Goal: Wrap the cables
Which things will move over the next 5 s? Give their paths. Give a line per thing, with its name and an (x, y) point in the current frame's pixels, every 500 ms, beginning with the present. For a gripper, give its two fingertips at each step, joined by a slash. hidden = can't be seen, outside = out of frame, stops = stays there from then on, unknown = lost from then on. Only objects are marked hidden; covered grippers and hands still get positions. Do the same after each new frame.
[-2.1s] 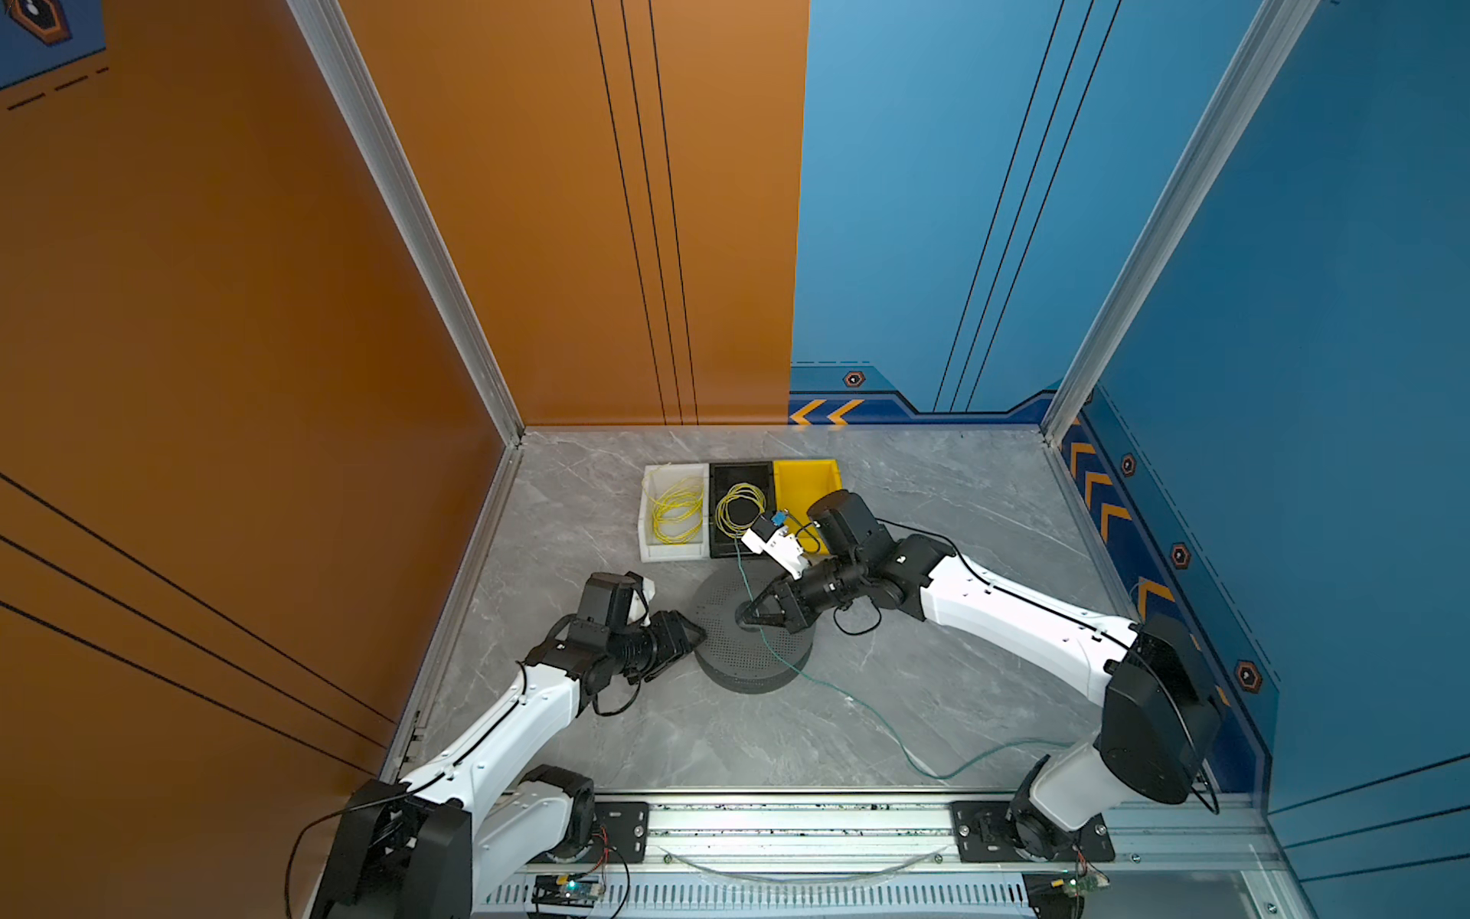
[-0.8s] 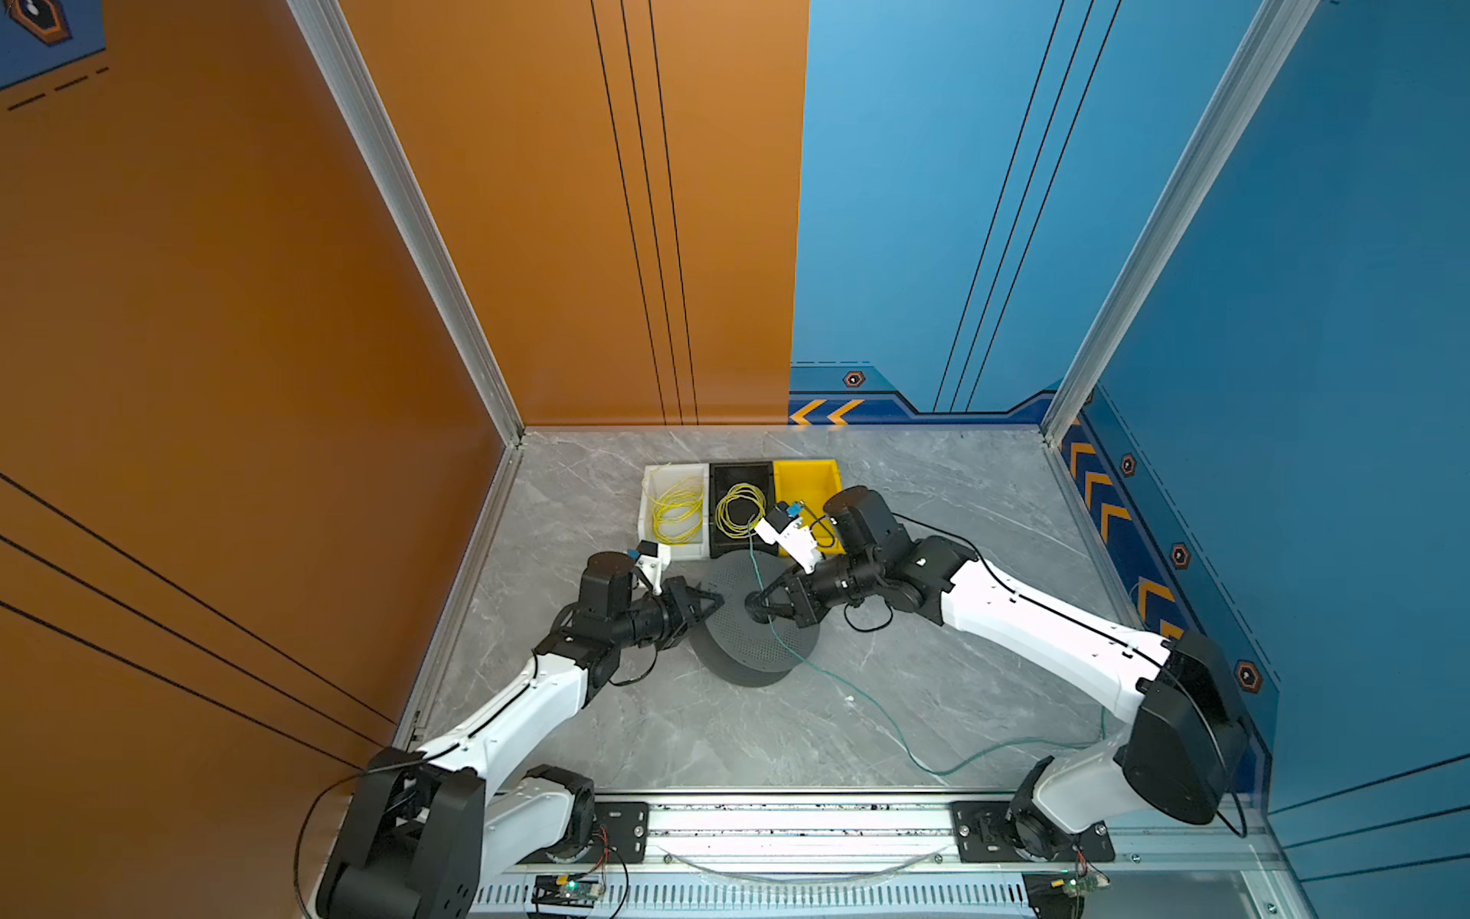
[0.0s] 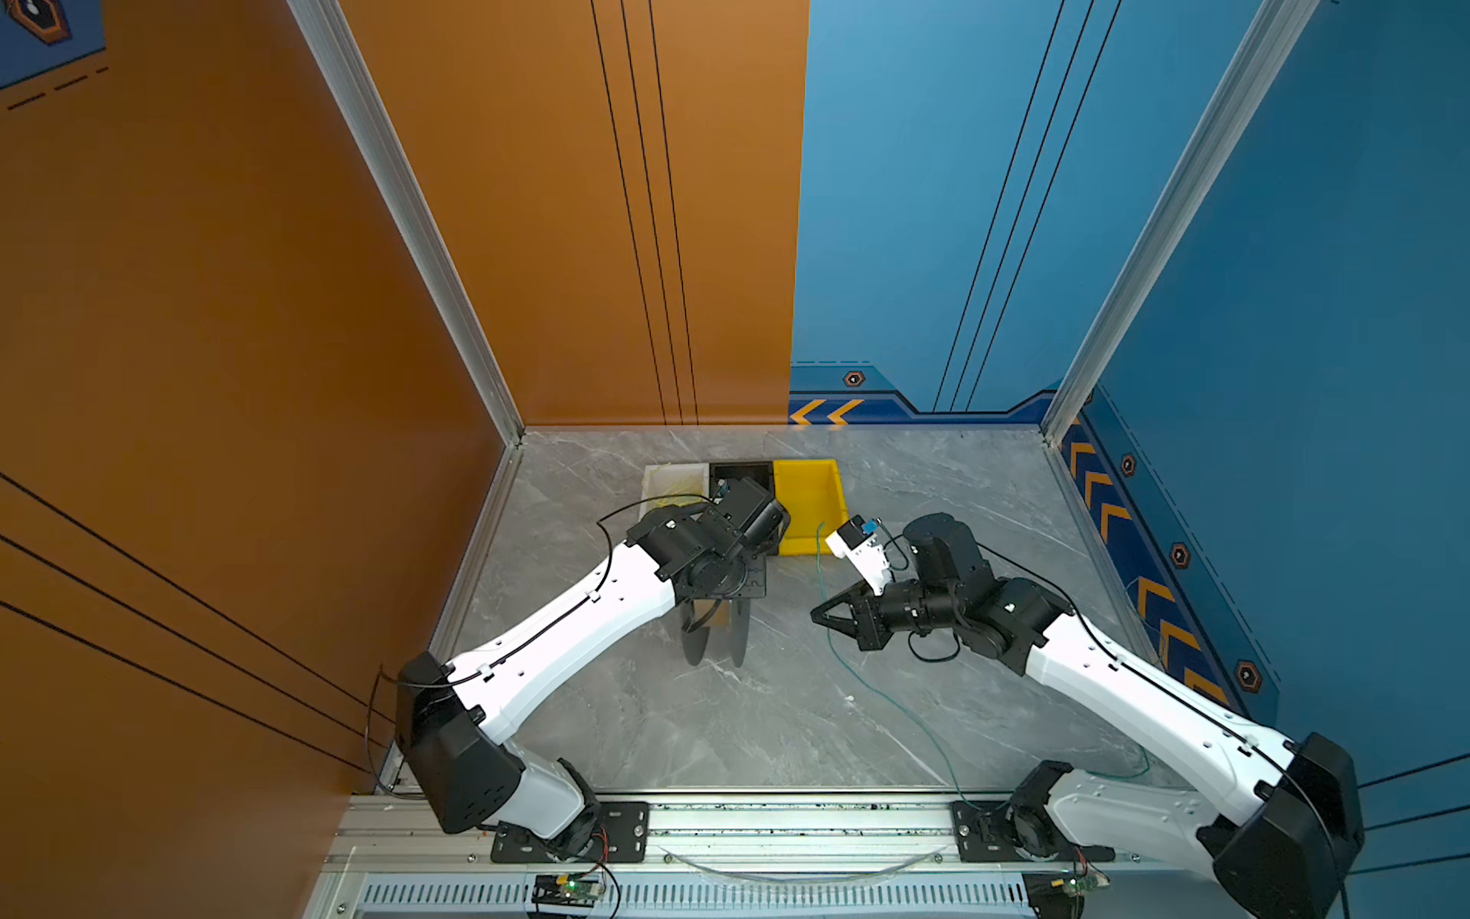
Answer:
grey spool with brown core: (717, 611) (722, 610) (728, 611) (730, 610) (730, 609) (731, 608) (733, 607) (730, 604) (730, 604) (728, 599) (717, 579)
thin green cable: (939, 749) (943, 756) (940, 763) (924, 765) (900, 765) (894, 765) (887, 759) (884, 758) (882, 758) (878, 757) (864, 753)
robot's left gripper: (736, 576)/(738, 576) (744, 573)/(746, 573) (743, 575)/(755, 574) (702, 554)/(746, 542) (642, 562)/(695, 550) (659, 579)/(715, 573) (679, 589)/(729, 584) (691, 586)/(724, 582) (708, 588)/(721, 588) (709, 587)/(712, 587) (686, 590)/(689, 590)
robot's right gripper: (813, 616)/(814, 615) (820, 629)/(821, 629) (811, 643)/(812, 643) (779, 653)/(780, 652) (720, 634)/(721, 634) (719, 631)/(720, 630) (713, 625)/(714, 625) (713, 625)/(714, 625) (712, 628)/(713, 628) (703, 628)/(712, 627) (748, 605)/(775, 595)

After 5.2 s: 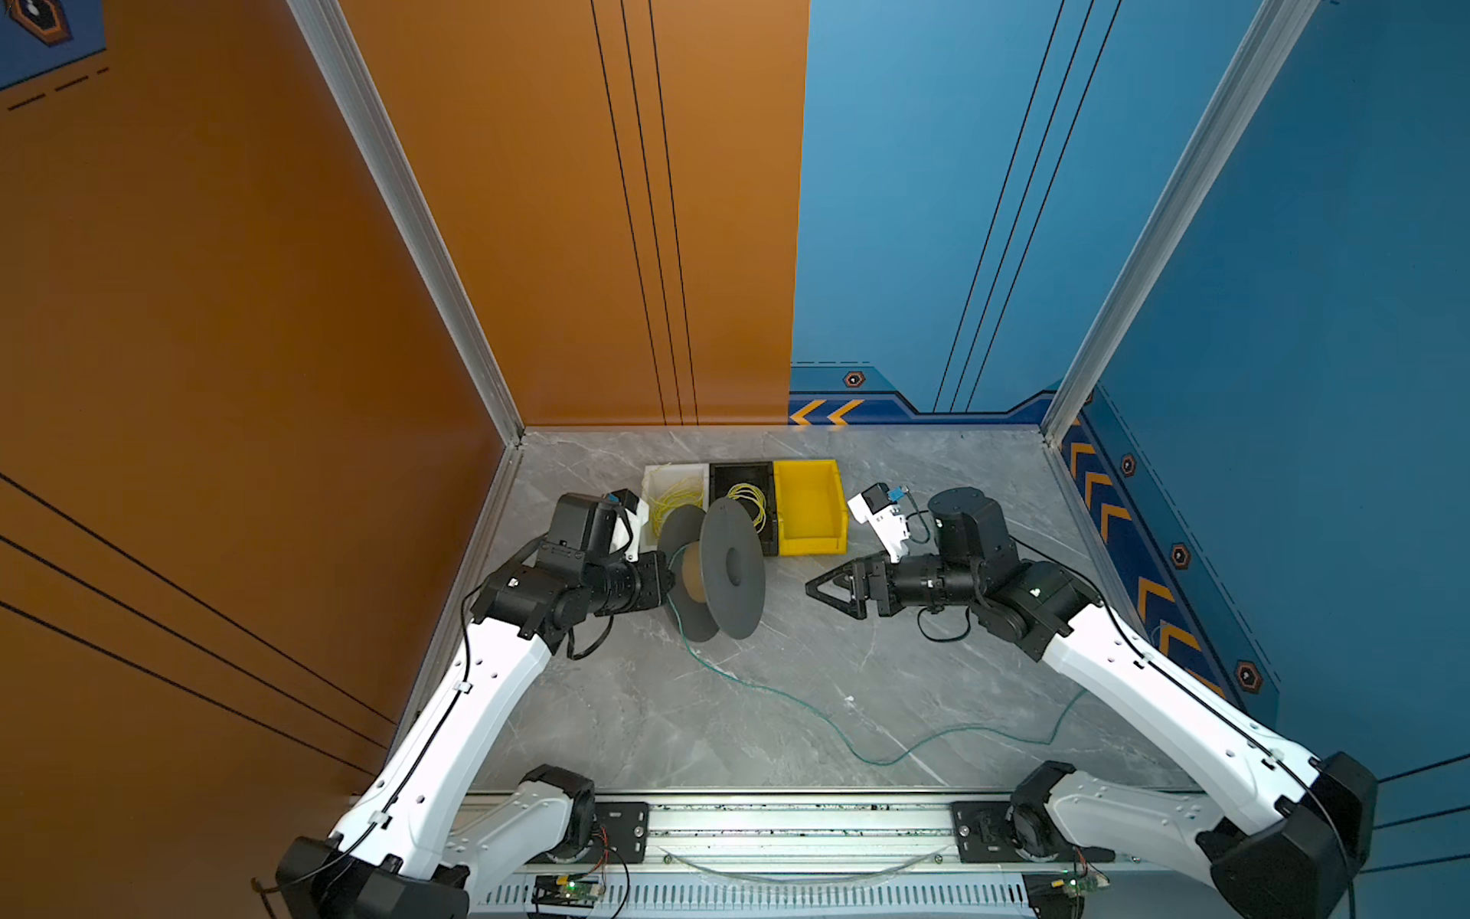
grey spool with brown core: (712, 570) (714, 561) (705, 544) (720, 557) (763, 606) (773, 626) (760, 627) (745, 629) stops
thin green cable: (857, 751) (845, 737) (858, 724) (902, 683) (922, 651) (925, 641) (923, 639) (918, 657) stops
robot's left gripper: (672, 580)/(675, 580) (669, 573)/(672, 573) (657, 557)/(659, 556) (666, 575)/(668, 574) (727, 635)/(729, 636) (736, 643)/(739, 645) (719, 644)/(722, 646) (706, 642)/(709, 644) stops
robot's right gripper: (806, 591)/(831, 581) (789, 690)/(813, 678) (802, 731)/(809, 728) (847, 613)/(848, 613) (842, 570)/(842, 570) (822, 551)/(823, 551) (798, 569)/(807, 576) (809, 591)/(833, 606) (830, 647)/(864, 648) (833, 677)/(855, 670) (840, 629)/(841, 629)

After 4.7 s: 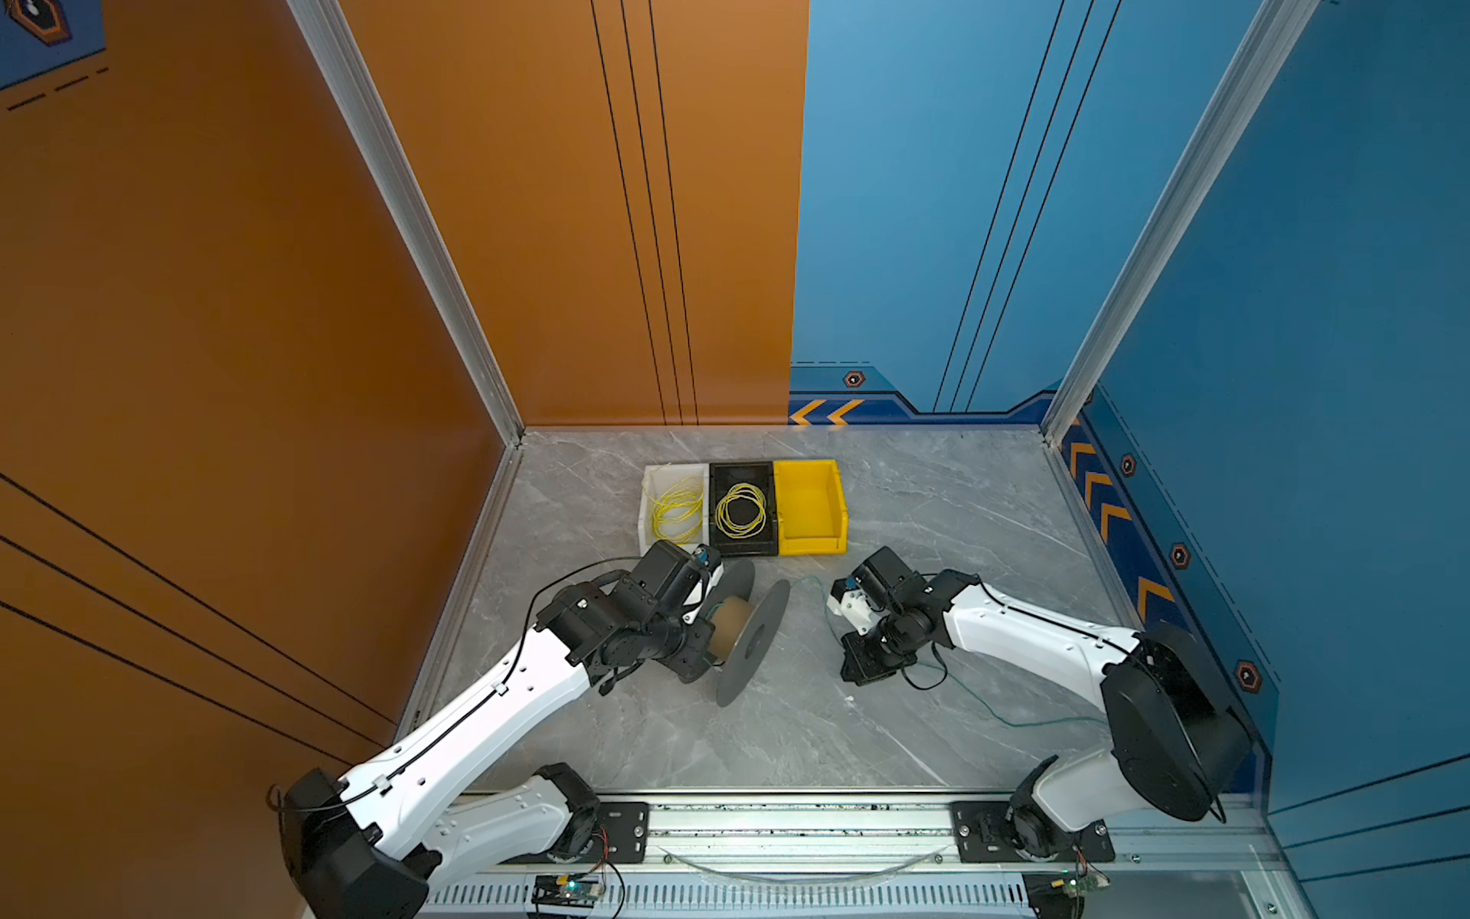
grey spool with brown core: (733, 625) (735, 634) (735, 632) (735, 636) (733, 634) (733, 632) (737, 625) (722, 597) (709, 578) (710, 593) (714, 597)
thin green cable: (923, 659) (916, 667) (933, 671) (930, 671) (933, 678) (928, 705) (939, 648) (892, 677) (857, 705) (858, 726) (844, 738)
robot's left gripper: (695, 635)/(698, 637) (699, 643)/(702, 645) (695, 641)/(698, 643) (696, 643)/(699, 645) (694, 642)/(697, 644) (694, 641)/(696, 643) (697, 639)/(700, 641) (699, 615)/(702, 617) (678, 592)/(681, 591) stops
robot's right gripper: (844, 677)/(845, 676) (817, 564)/(818, 564) (836, 649)/(875, 633) (815, 638)/(849, 623) (819, 665)/(838, 658) (831, 662)/(832, 661) (836, 582)/(837, 582) (743, 574)/(744, 574) (708, 650)/(708, 650) (732, 677)/(736, 674) (738, 726)/(756, 712)

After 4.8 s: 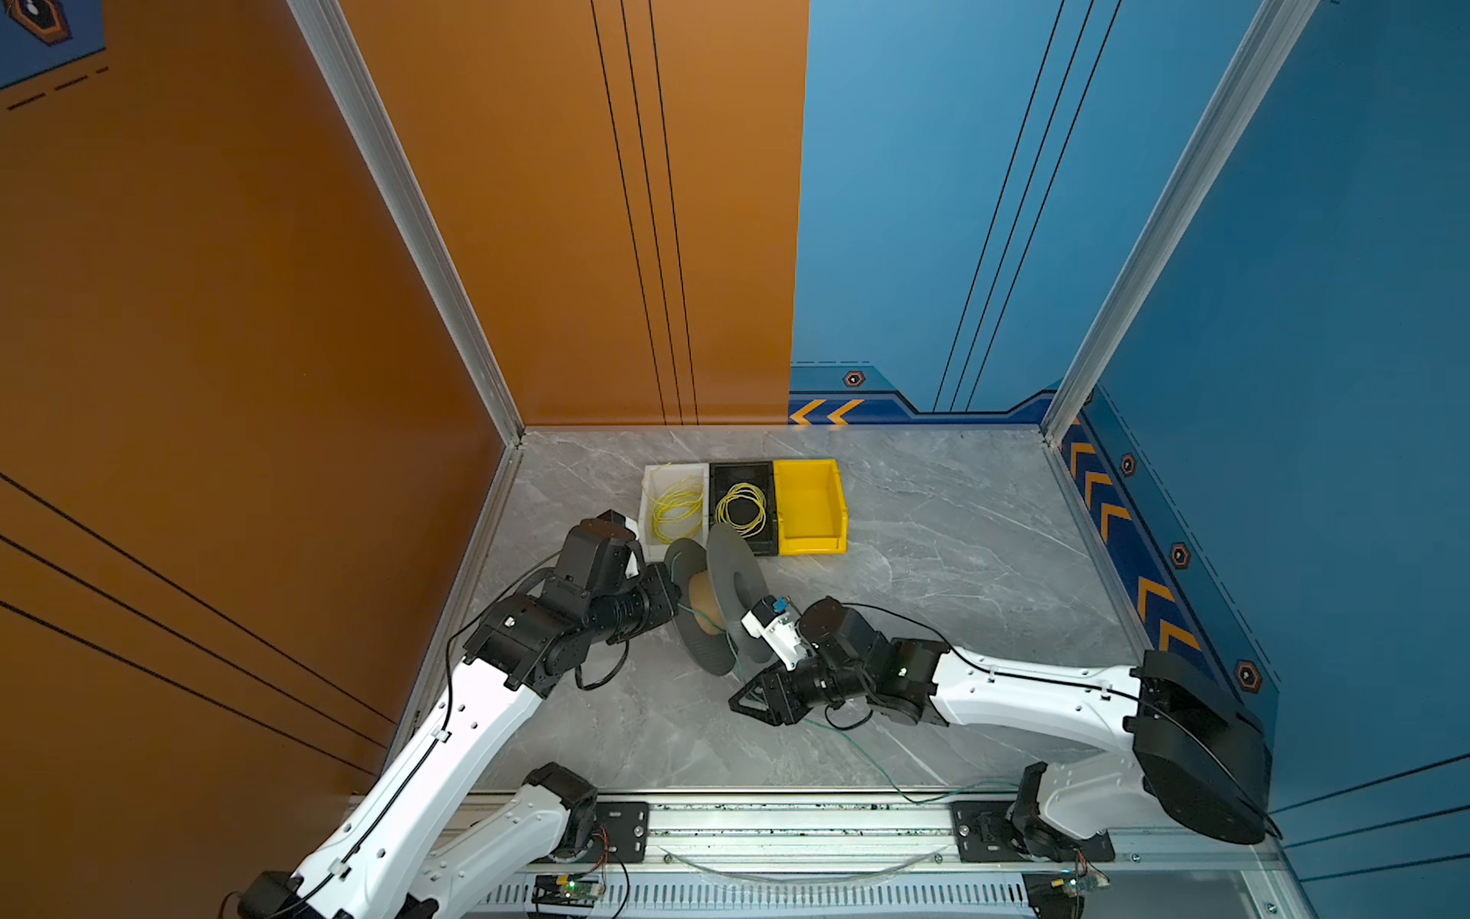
grey spool with brown core: (717, 600) (710, 593) (700, 578) (705, 562) (728, 580) (749, 621) (755, 600) (746, 577) (736, 572) (728, 564) (723, 554)
thin green cable: (850, 737) (836, 740) (833, 709) (840, 670) (881, 658) (917, 606) (916, 580) (910, 604) (825, 694) (803, 728) (816, 727)
robot's left gripper: (677, 592)/(680, 591) (667, 588)/(670, 587) (657, 577)/(660, 576) (654, 565)/(657, 563) (671, 579)/(673, 578) (707, 641)/(709, 643) (726, 609)/(729, 611) (727, 579)/(730, 580) (713, 574)/(716, 575) (706, 563)/(709, 563) (695, 553)/(699, 554)
robot's right gripper: (731, 706)/(745, 697) (757, 732)/(772, 720) (790, 742)/(807, 728) (833, 732)/(833, 732) (848, 647)/(849, 647) (831, 587)/(832, 588) (793, 558)/(794, 559) (755, 596)/(761, 598) (765, 644)/(782, 640) (778, 664)/(792, 661) (768, 691)/(772, 690)

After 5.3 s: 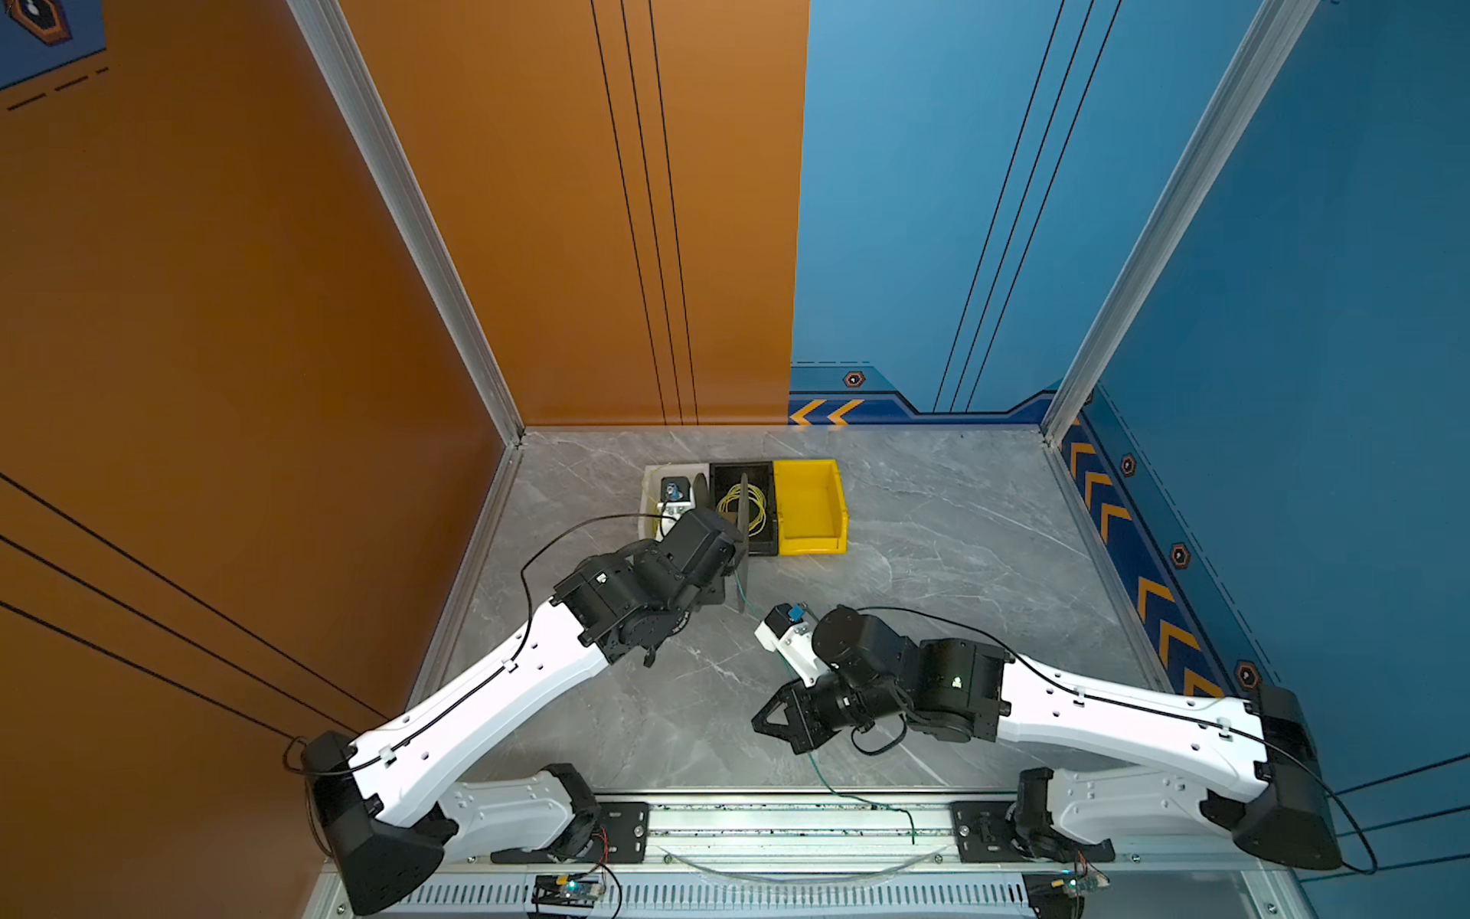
grey spool with brown core: (719, 547) (717, 568) (724, 577) (722, 569) (715, 558) (726, 558) (760, 584) (772, 581) (763, 578) (761, 599) (759, 607)
thin green cable: (806, 740) (807, 712) (809, 686) (797, 665) (812, 633) (843, 603) (843, 581) (825, 572) (795, 595) (790, 614) (797, 593)
robot's left gripper: (690, 556)/(693, 555) (666, 569)/(668, 568) (674, 566)/(676, 565) (665, 563)/(667, 561) (655, 558)/(657, 557) (669, 568)/(670, 567) (723, 636)/(726, 637) (742, 590)/(745, 592) (734, 591)/(737, 592) (735, 617)/(738, 618) (735, 622)/(738, 622)
robot's right gripper: (755, 727)/(756, 727) (782, 739)/(783, 739) (784, 740)/(793, 735) (807, 768)/(818, 760) (828, 740)/(828, 740) (858, 648)/(859, 649) (854, 582)/(855, 582) (796, 546)/(797, 546) (773, 588)/(774, 588) (771, 621)/(771, 621) (792, 605)/(802, 606)

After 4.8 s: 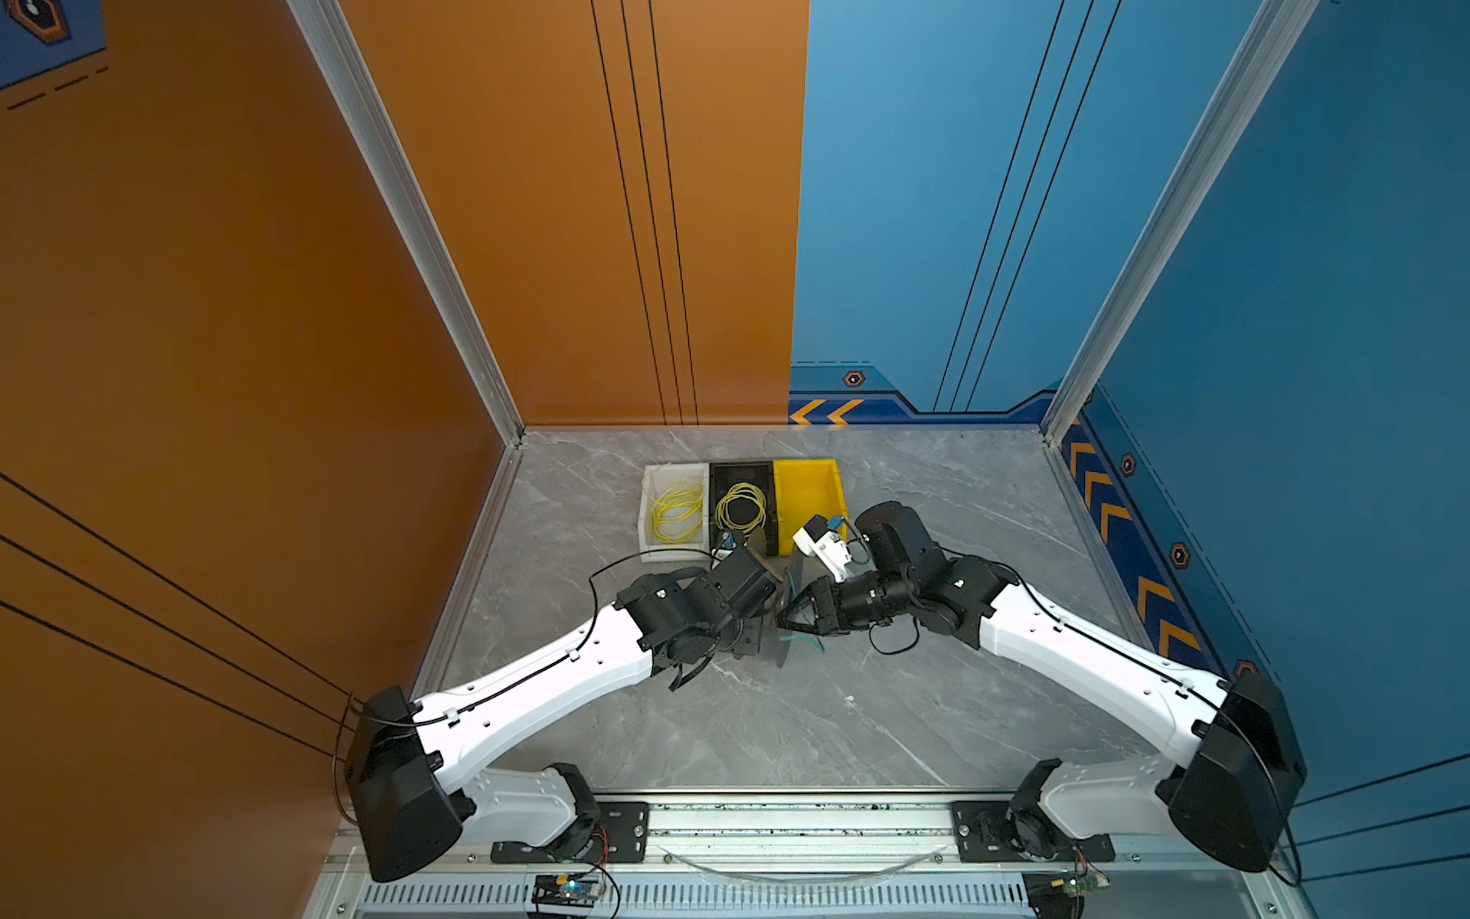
grey spool with brown core: (763, 604) (756, 611) (765, 627) (764, 644) (760, 657) (760, 657) (760, 657) (760, 657) (758, 655) (758, 637) (753, 581)
thin green cable: (795, 609) (799, 574) (836, 607) (834, 627) (836, 650) (836, 650) (836, 650) (835, 640) (828, 599) (804, 570) (765, 542)
robot's left gripper: (736, 618)/(739, 618) (735, 623)/(738, 624) (739, 634)/(741, 635) (723, 647)/(726, 648) (724, 658)/(727, 660) (723, 656)/(725, 658) (722, 655)/(724, 657) (721, 656)/(723, 658) (719, 657)/(722, 659) (721, 647)/(724, 648) (720, 606)/(723, 605)
robot's right gripper: (777, 622)/(780, 622) (822, 581)/(839, 581) (866, 514)/(886, 514) (922, 523)/(948, 535) (861, 603)/(891, 603) (864, 617)/(889, 611) (872, 621)/(883, 618) (877, 609)/(878, 609) (887, 533)/(888, 533) (843, 472)/(844, 473) (769, 506)/(770, 506)

